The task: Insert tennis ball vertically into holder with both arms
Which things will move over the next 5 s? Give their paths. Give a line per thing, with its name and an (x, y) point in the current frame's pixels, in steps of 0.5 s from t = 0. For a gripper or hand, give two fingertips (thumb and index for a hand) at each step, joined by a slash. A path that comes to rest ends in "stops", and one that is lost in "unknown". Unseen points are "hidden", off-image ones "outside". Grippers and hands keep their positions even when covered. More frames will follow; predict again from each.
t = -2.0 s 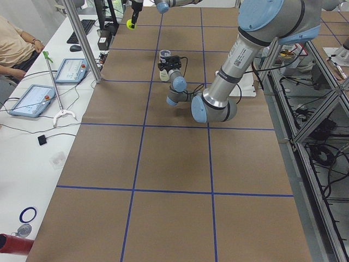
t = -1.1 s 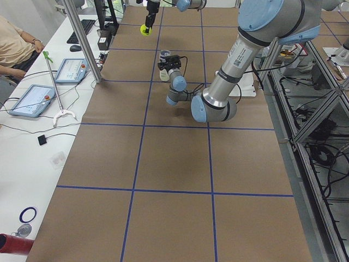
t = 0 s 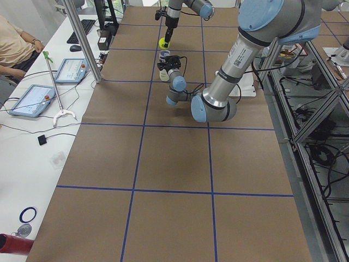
yellow tennis ball: (164, 43) (164, 46) (165, 50) (165, 53) (165, 60) (165, 68) (164, 76) hidden hidden hidden hidden
robot's left gripper: (160, 61)/(173, 59) (161, 61)/(173, 59) (161, 61)/(173, 59) (161, 61)/(173, 59) (161, 61)/(173, 59) (161, 61)/(173, 59) (161, 61)/(173, 59) (160, 59)/(172, 57) (151, 57)/(164, 55) (137, 60)/(151, 59) (118, 73)/(133, 72)
robot's right gripper: (166, 47)/(168, 43) (168, 49)/(170, 45) (168, 48)/(171, 42) (169, 48)/(171, 42) (167, 50)/(168, 48) (164, 54)/(164, 54) (164, 47)/(164, 47) (154, 29)/(156, 25) (146, 11)/(148, 7) (145, 0)/outside outside

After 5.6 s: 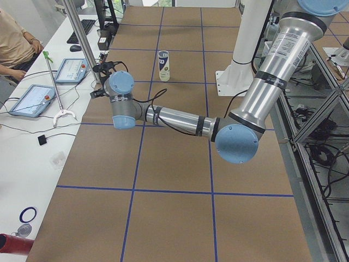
hand on the left: (26, 73)/(26, 77) (26, 56)/(30, 59) (30, 53)/(35, 57) (35, 53)/(39, 58) (38, 53)/(43, 58) (38, 53)/(43, 58) (38, 53)/(43, 58) (37, 53)/(42, 58) (36, 53)/(41, 56) stops
robot's left gripper: (97, 95)/(114, 89) (84, 115)/(104, 108) (74, 137)/(95, 132) (91, 140)/(110, 131) (121, 156)/(136, 143) (142, 172)/(150, 155) (160, 182)/(165, 162) (165, 185)/(168, 165) (162, 192)/(164, 171) (163, 198)/(165, 177) (164, 199)/(166, 178)

